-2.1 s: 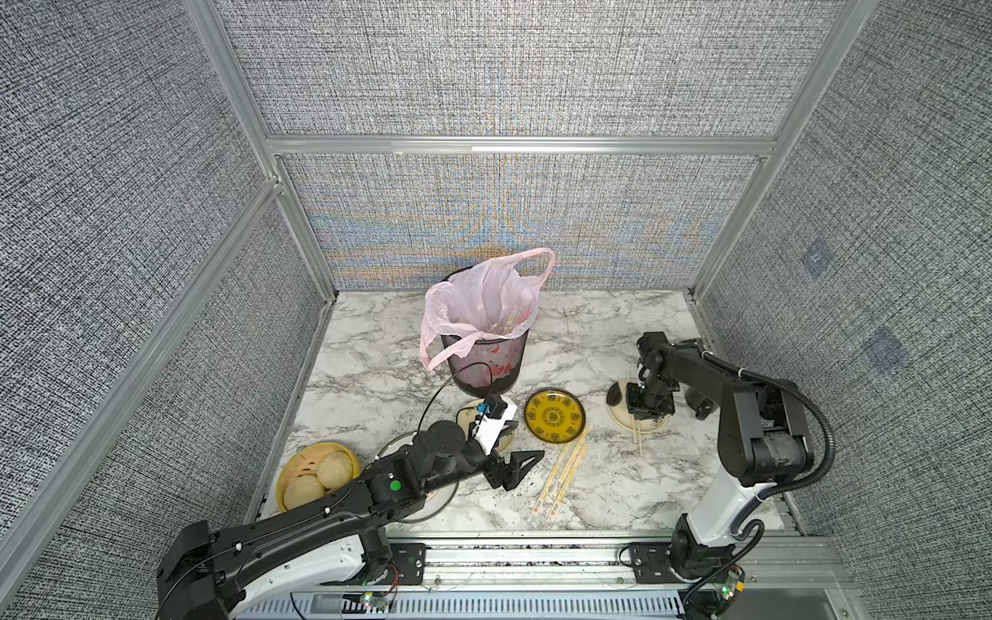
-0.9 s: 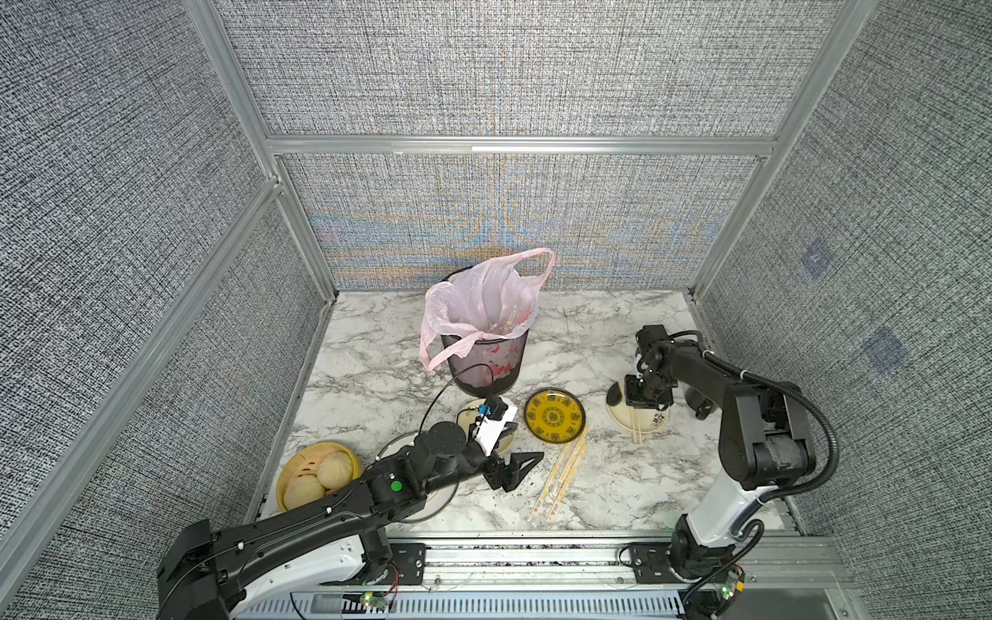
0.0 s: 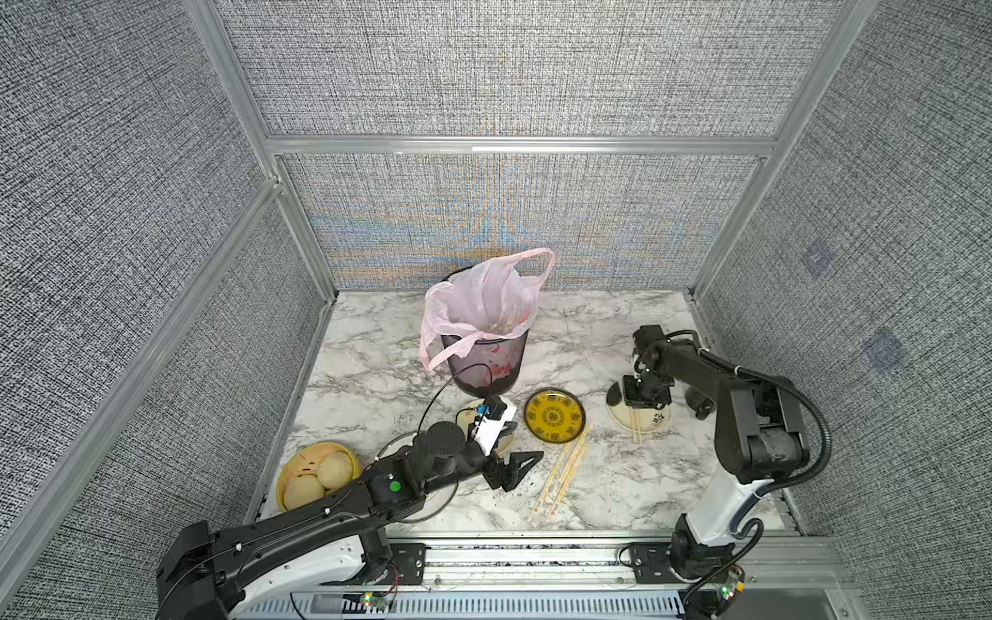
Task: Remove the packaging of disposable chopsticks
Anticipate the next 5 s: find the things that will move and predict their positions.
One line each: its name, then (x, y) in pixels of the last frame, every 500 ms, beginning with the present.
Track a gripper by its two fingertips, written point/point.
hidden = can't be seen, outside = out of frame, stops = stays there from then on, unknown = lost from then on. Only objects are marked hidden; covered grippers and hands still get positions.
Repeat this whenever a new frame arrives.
robot's left gripper: (518, 426)/(542, 454) (519, 425)/(543, 453) (520, 427)/(544, 455) (520, 426)/(545, 454) (519, 427)/(543, 455) (516, 425)/(545, 458) (510, 439)/(536, 473) (512, 448)/(543, 474) (515, 448)/(547, 473) (517, 454)/(547, 479) (525, 456)/(556, 480)
robot's right gripper: (633, 406)/(637, 406) (632, 403)/(642, 404) (624, 406)/(641, 408) (630, 408)/(637, 409) (628, 409)/(637, 410) (620, 393)/(660, 398) (617, 395)/(650, 401) (578, 469)/(610, 460) (566, 473)/(589, 466) (570, 470)/(584, 466) (585, 459)/(597, 457)

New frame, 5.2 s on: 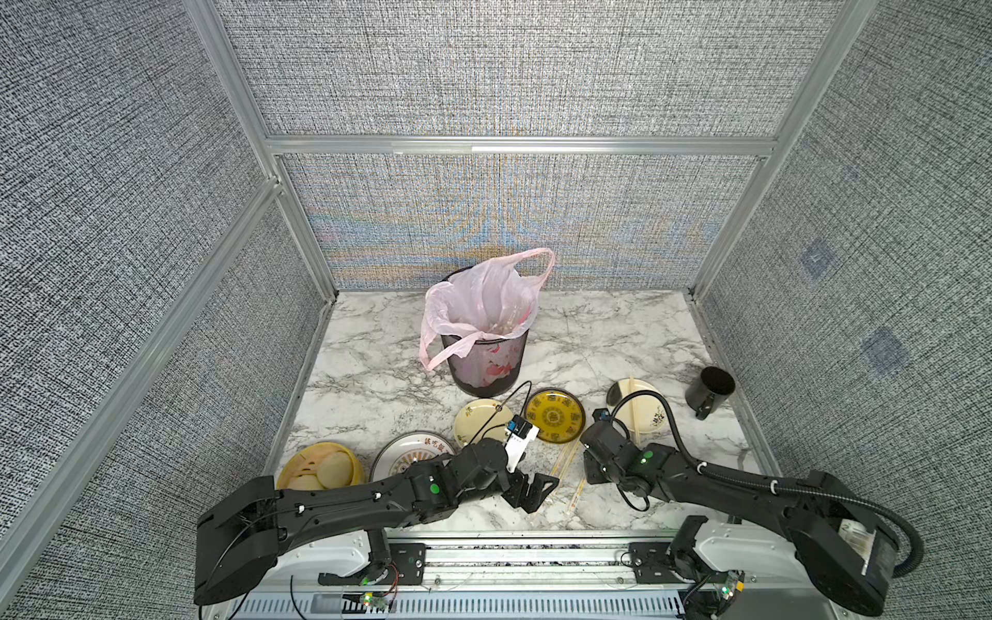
chopsticks in clear wrapper: (584, 479) (587, 476) (592, 475) (591, 477) (587, 476) (596, 471) (608, 462) (624, 457) (637, 454) stops
robot's left gripper: (526, 456)/(557, 482) (525, 456)/(556, 482) (527, 457)/(559, 482) (526, 459)/(557, 485) (524, 459)/(555, 485) (523, 459)/(554, 485) (525, 452)/(557, 477) (520, 450)/(551, 478) (502, 456)/(529, 488) (485, 459)/(511, 492) (491, 458)/(520, 490)
robot's right gripper: (587, 461)/(602, 460) (585, 453)/(592, 453) (587, 451)/(599, 450) (586, 478)/(610, 474) (586, 469)/(591, 468) (600, 468)/(602, 468) (597, 454)/(599, 454) (604, 443)/(633, 443) (628, 442)/(663, 458) (634, 441)/(667, 464) (627, 440)/(658, 464)

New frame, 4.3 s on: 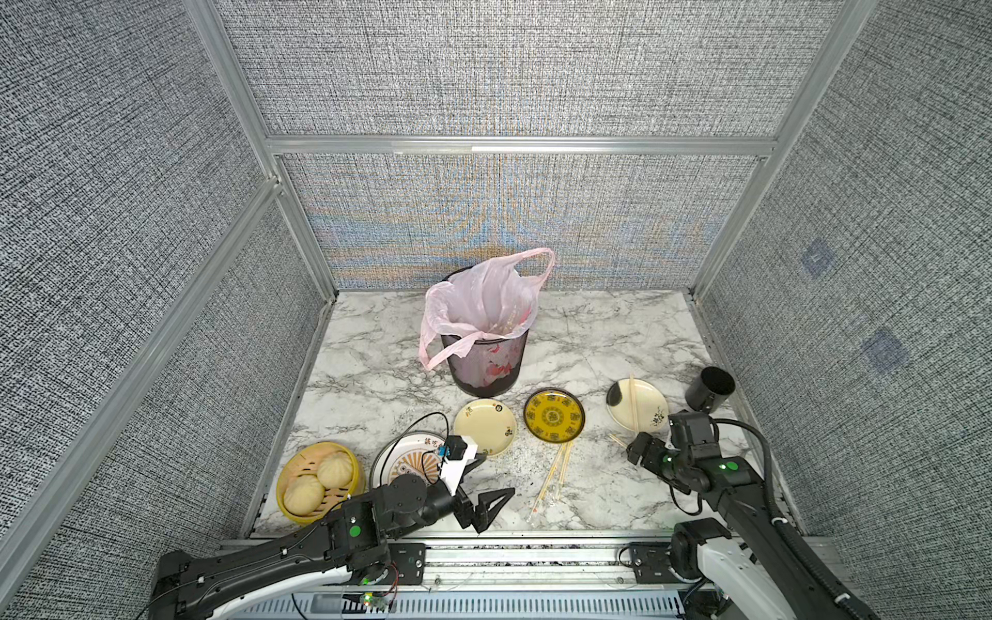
chopsticks in clear wrapper: (639, 454) (637, 454) (628, 450) (629, 458) (632, 467) (632, 469) (628, 468) (614, 468) stops
robot's right gripper: (628, 449)/(662, 469) (631, 441)/(663, 465) (617, 442)/(648, 462) (603, 466)/(636, 481) (609, 463)/(642, 468) (615, 466)/(645, 471) (610, 472)/(629, 473) (610, 470)/(616, 470) (601, 469)/(606, 469) (600, 460)/(622, 460) (602, 459)/(611, 460)

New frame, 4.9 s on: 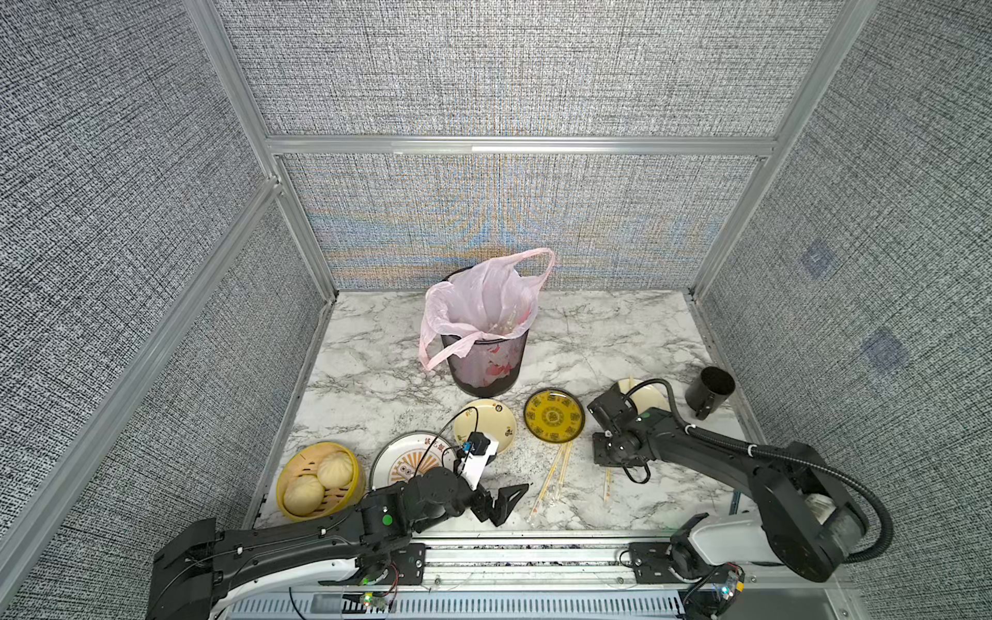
chopsticks in clear wrapper: (608, 468) (603, 471) (601, 471) (601, 472) (599, 470) (584, 455) (565, 448) (560, 446) (556, 441) (547, 431) (545, 439)
robot's left gripper: (497, 456)/(527, 486) (494, 453)/(523, 483) (494, 455)/(524, 484) (505, 455)/(536, 484) (525, 452)/(555, 475) (537, 429)/(568, 446) (545, 413)/(570, 424) (555, 416)/(564, 420) (557, 416)/(559, 417) (554, 404)/(555, 406) (550, 425)/(551, 427)
robot's right gripper: (602, 458)/(612, 459) (598, 463)/(601, 463) (596, 465)/(599, 464) (596, 461)/(597, 461) (595, 462)/(596, 462) (583, 452)/(584, 452) (563, 449)/(564, 449) (558, 448)/(558, 447) (552, 451)/(563, 442) (540, 464)/(556, 434) (533, 466)/(535, 457)

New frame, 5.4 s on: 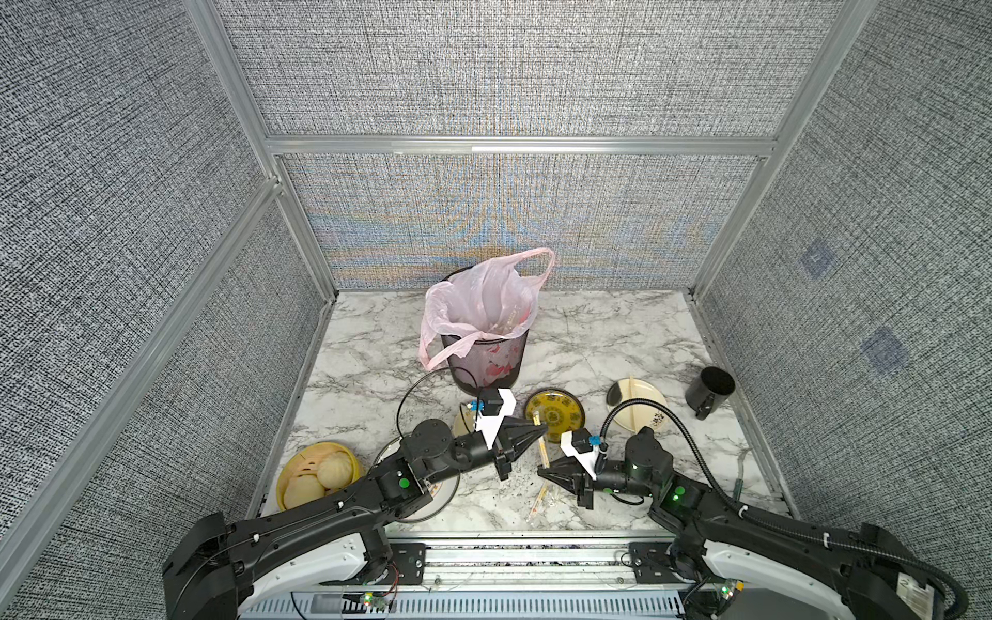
robot's left gripper: (546, 425)/(547, 427) (546, 415)/(553, 432) (553, 414)/(555, 418) (557, 413)/(561, 421) (562, 418)/(563, 421) (568, 415)/(570, 419) (569, 419)/(570, 421) stops

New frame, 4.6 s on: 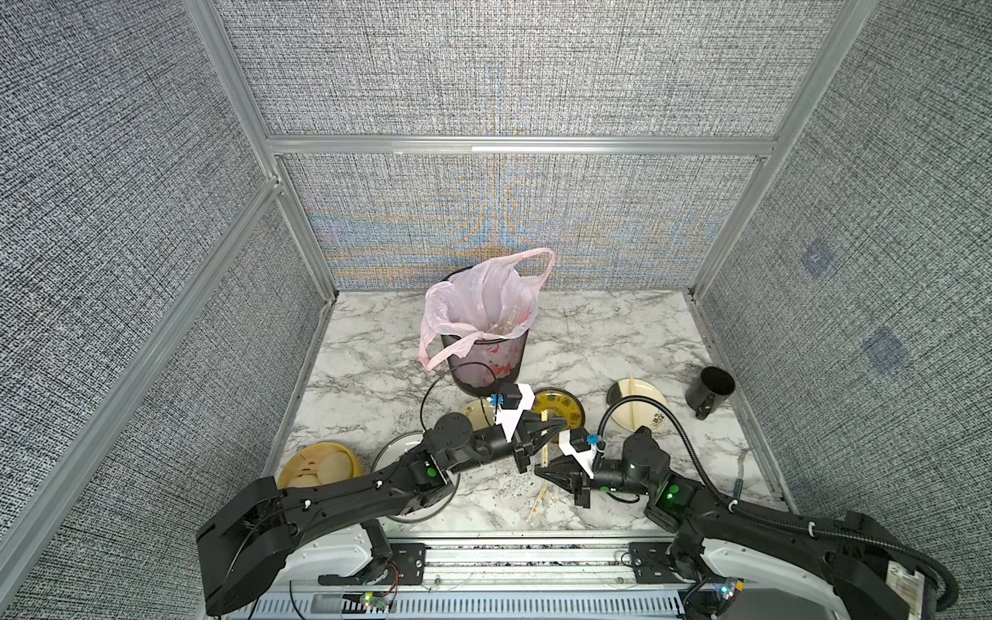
robot's left gripper: (565, 422)/(566, 424) (561, 423)/(562, 425) (563, 422)/(563, 424) (563, 422)/(564, 424) (565, 421)/(566, 424) (571, 421)/(572, 424) (574, 438)/(576, 440) (576, 438)/(579, 446) (557, 433)/(565, 455) (553, 429)/(554, 432) (555, 432)/(556, 434)

